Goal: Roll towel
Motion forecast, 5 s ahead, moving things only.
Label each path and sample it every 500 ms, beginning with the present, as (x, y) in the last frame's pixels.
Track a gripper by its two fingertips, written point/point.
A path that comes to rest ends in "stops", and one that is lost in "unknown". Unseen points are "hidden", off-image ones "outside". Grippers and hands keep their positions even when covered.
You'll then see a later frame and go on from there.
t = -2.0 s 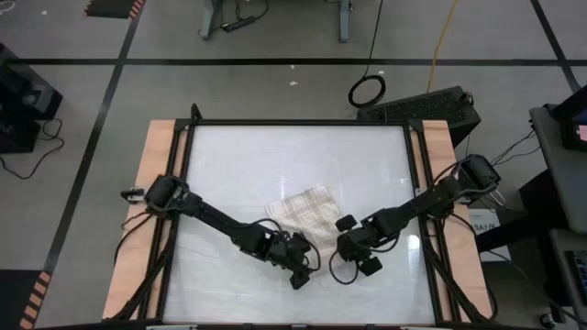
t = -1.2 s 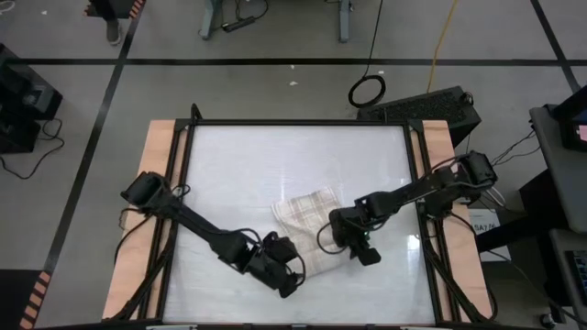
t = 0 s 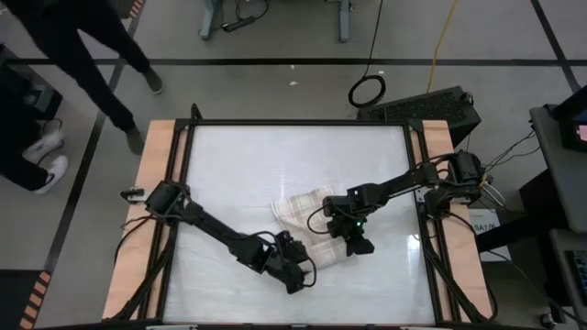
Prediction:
robot's left gripper: (303, 250)/(309, 271) (302, 254)/(305, 266) (305, 263)/(306, 269) (308, 257)/(309, 262) (304, 256)/(306, 260) (302, 254)/(304, 258) (302, 254)/(304, 258) (287, 239)/(294, 252) (290, 253)/(291, 273) (299, 247)/(301, 269) (300, 249)/(302, 272)
robot's right gripper: (347, 255)/(346, 253) (347, 254)/(346, 250) (360, 246)/(352, 227) (358, 252)/(350, 231) (351, 255)/(343, 234) (352, 260)/(344, 239) (348, 256)/(343, 243) (346, 254)/(344, 248) stops

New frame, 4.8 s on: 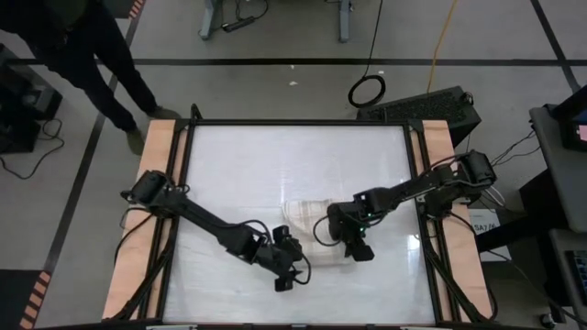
robot's left gripper: (300, 250)/(302, 271) (301, 242)/(303, 268) (301, 244)/(302, 269) (300, 254)/(301, 265) (301, 256)/(301, 262) (303, 249)/(304, 254) (305, 246)/(306, 252) (304, 243)/(305, 249) (282, 233)/(287, 251) (278, 227)/(287, 245) (277, 235)/(285, 253)
robot's right gripper: (346, 256)/(343, 251) (347, 258)/(345, 253) (345, 257)/(343, 253) (345, 256)/(341, 247) (355, 249)/(349, 228) (354, 258)/(349, 235) (347, 252)/(343, 228) (344, 245)/(341, 235) (344, 247)/(343, 243) stops

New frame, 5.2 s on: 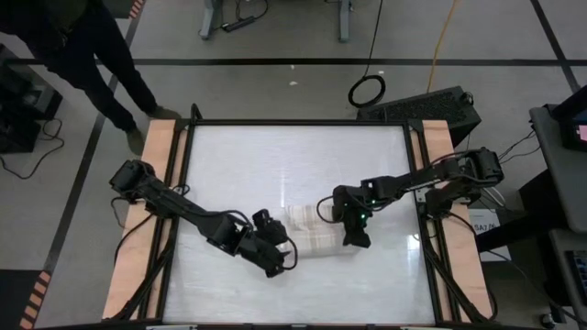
beige plaid towel: (319, 231) (321, 222) stops
robot's left gripper: (284, 231)/(290, 251) (295, 223)/(299, 248) (303, 217)/(304, 242) (302, 222)/(302, 238) (302, 226)/(302, 235) (302, 222)/(303, 230) (299, 219)/(300, 226) (298, 222)/(300, 229) (299, 220)/(300, 227) (300, 215)/(301, 222) (300, 210)/(302, 219)
robot's right gripper: (344, 244)/(343, 241) (340, 236)/(339, 233) (339, 236)/(338, 234) (338, 235)/(337, 233) (348, 230)/(345, 215) (354, 240)/(352, 217) (346, 237)/(346, 214) (344, 237)/(343, 213) (344, 233)/(341, 210) (345, 236)/(341, 214) (343, 233)/(340, 219)

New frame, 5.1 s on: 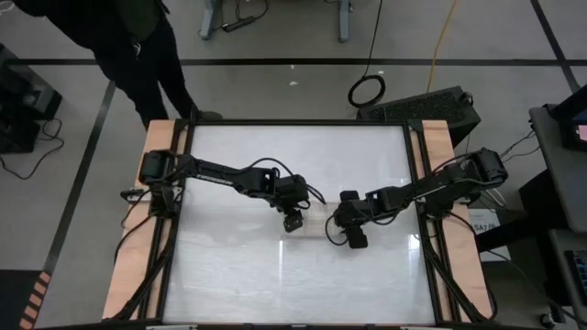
robot's left gripper: (299, 207)/(303, 218) (290, 203)/(295, 217) (290, 217)/(294, 232) (296, 220)/(300, 237) (296, 216)/(299, 237) (298, 217)/(300, 231) (299, 216)/(301, 228) (300, 214)/(301, 226) (300, 212)/(302, 223) stops
robot's right gripper: (343, 233)/(340, 221) (342, 235)/(340, 227) (341, 235)/(340, 228) (345, 235)/(344, 229) (344, 236)/(343, 230) (346, 237)/(345, 229) (360, 235)/(358, 218) (360, 219)/(359, 204) (346, 218)/(346, 217) (341, 215)/(341, 215) (341, 218)/(341, 218)

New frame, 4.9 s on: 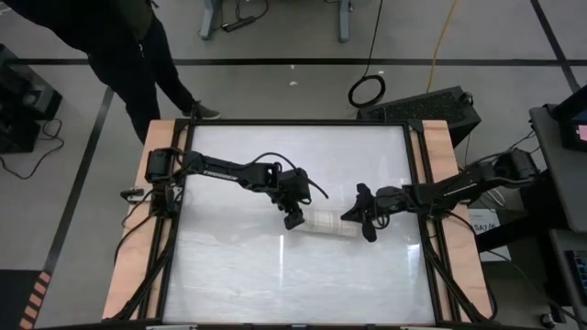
robot's left gripper: (299, 210)/(302, 221) (290, 205)/(294, 215) (316, 215)/(317, 228) (312, 219)/(312, 219) (312, 213)/(312, 214) (310, 211)/(311, 212) (310, 213)/(310, 213) (312, 204)/(312, 205) (303, 206)/(303, 207) (278, 205)/(278, 205) (271, 207)/(271, 207)
robot's right gripper: (341, 218)/(341, 218) (341, 219)/(341, 219) (341, 219)/(341, 218) (341, 219)/(341, 218) (337, 214)/(337, 214) (333, 215)/(333, 215) (331, 215)/(331, 215) (333, 212)/(333, 212) (343, 215)/(343, 215) (357, 210)/(357, 210) (362, 208)/(362, 208)

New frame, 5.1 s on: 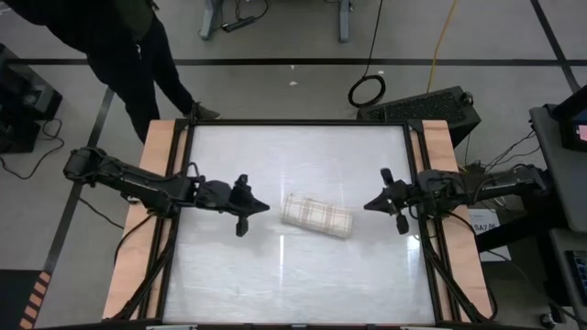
robot's left gripper: (270, 207)/(270, 207) (256, 205)/(256, 205) (244, 198)/(244, 198) (238, 198)/(238, 198) (233, 197)/(233, 197) (229, 193)/(229, 193) stops

